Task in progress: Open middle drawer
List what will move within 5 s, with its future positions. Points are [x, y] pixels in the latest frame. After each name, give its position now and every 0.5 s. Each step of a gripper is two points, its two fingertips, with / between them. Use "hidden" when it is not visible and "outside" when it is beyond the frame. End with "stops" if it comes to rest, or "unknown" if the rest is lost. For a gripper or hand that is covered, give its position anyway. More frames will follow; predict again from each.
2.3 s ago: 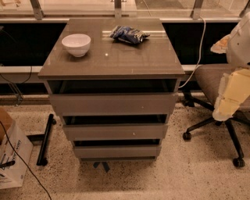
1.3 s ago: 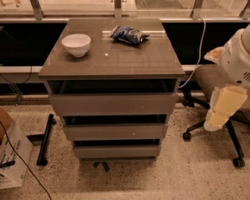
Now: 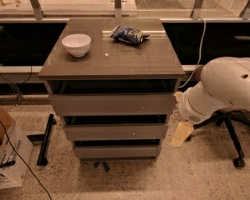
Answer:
robot gripper: [174, 144]/[175, 95] [165, 145]/[169, 100] [160, 147]/[165, 104] [157, 149]/[163, 108] [154, 152]/[161, 113] [151, 154]/[159, 119] [147, 154]/[155, 121] [143, 153]/[151, 122] [140, 149]/[148, 120] [140, 145]/[147, 121] [142, 138]/[146, 125]

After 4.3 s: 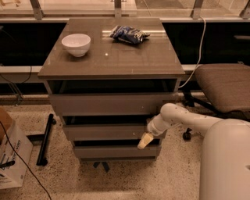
grey drawer: [115, 127] [115, 129] [115, 130] [115, 132] [115, 132] [115, 132] [115, 131] [115, 132] [115, 135] [115, 137] [115, 139]
robot gripper: [139, 148]/[147, 120] [141, 141]/[147, 124] [143, 136]/[146, 126] [143, 136]/[146, 127] [141, 141]/[145, 129] [141, 148]/[147, 123] [142, 150]/[147, 124] [143, 148]/[146, 128] [145, 144]/[146, 133] [146, 153]/[149, 136] [147, 162]/[152, 138]

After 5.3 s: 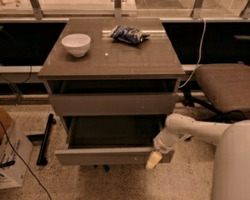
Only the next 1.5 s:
grey drawer: [115, 141] [115, 143] [114, 145] [114, 146]
robot gripper: [148, 168]/[154, 140] [149, 174]/[156, 146] [150, 180]/[158, 151] [150, 184]/[159, 155]

